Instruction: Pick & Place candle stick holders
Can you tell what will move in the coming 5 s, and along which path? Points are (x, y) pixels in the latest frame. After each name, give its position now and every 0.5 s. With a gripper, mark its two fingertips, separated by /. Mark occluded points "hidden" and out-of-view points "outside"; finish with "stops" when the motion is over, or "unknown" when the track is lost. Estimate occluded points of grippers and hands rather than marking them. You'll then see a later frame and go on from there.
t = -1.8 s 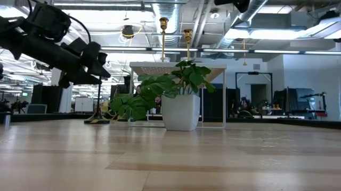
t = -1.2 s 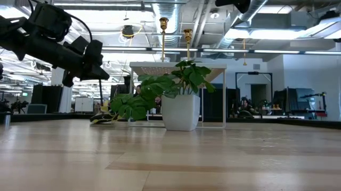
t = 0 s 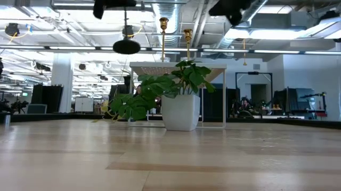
tall black candlestick holder: (126, 16) (142, 12) (158, 7) (175, 2) (177, 2) (179, 2) (182, 3) (189, 6) (195, 8) (199, 14) (197, 25)
right gripper: (209, 12)/(210, 14) (196, 8)/(198, 11) (183, 5)/(186, 7) (170, 1)/(174, 4) (173, 1)/(176, 2) (175, 0)/(178, 1) (178, 0)/(180, 0) (183, 2)/(185, 3) (188, 3)/(190, 5) (190, 10)/(192, 13) (189, 27)/(190, 29)

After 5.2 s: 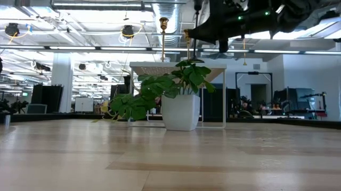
left gripper: outside outside outside outside outside (111, 48)/(108, 49) (112, 80)/(110, 81) (121, 95)/(119, 97) (125, 97)/(115, 98) (129, 94)/(116, 94) (135, 93)/(121, 94)
right gripper: (188, 33)/(190, 36) (188, 36)/(190, 39) (188, 36)/(191, 41) (203, 20)/(207, 30) (225, 3)/(226, 16) outside (248, 0)/(250, 0) (245, 0)/(247, 0) (244, 0)/(246, 0) (243, 0)/(245, 1) (242, 1)/(244, 3)

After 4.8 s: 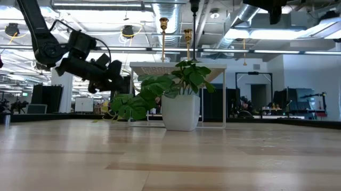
short black candlestick holder: (126, 99) (126, 99) (126, 98) (115, 77) (110, 54) (127, 32) (151, 26) (163, 31) (164, 33) (167, 36) (166, 36)
left gripper: (134, 91)/(119, 91) (136, 97)/(123, 98) (133, 98)/(130, 98) (121, 75)/(118, 76) (117, 50)/(114, 52) (135, 26)/(132, 28) (160, 18)/(157, 20) (172, 22)/(169, 24) (173, 28)/(170, 30) (176, 33)/(173, 35) (177, 33)/(171, 36)

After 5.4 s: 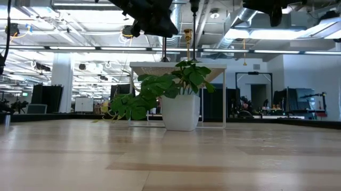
left gripper: (178, 32)/(170, 37) (162, 15)/(156, 19) (148, 3)/(144, 4) outside outside outside outside outside outside outside outside
right gripper: (242, 0)/(243, 6) (242, 0)/(243, 6) (242, 0)/(243, 5) (242, 0)/(244, 2) outside outside outside (274, 18)/(276, 19) (264, 46)/(266, 48) (263, 51)/(264, 53) (262, 53)/(264, 55)

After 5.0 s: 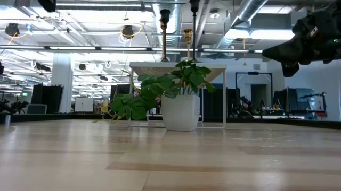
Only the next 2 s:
left gripper: outside (92, 30)/(90, 32) (92, 34)/(90, 35) (92, 40)/(91, 41) (93, 45)/(91, 47)

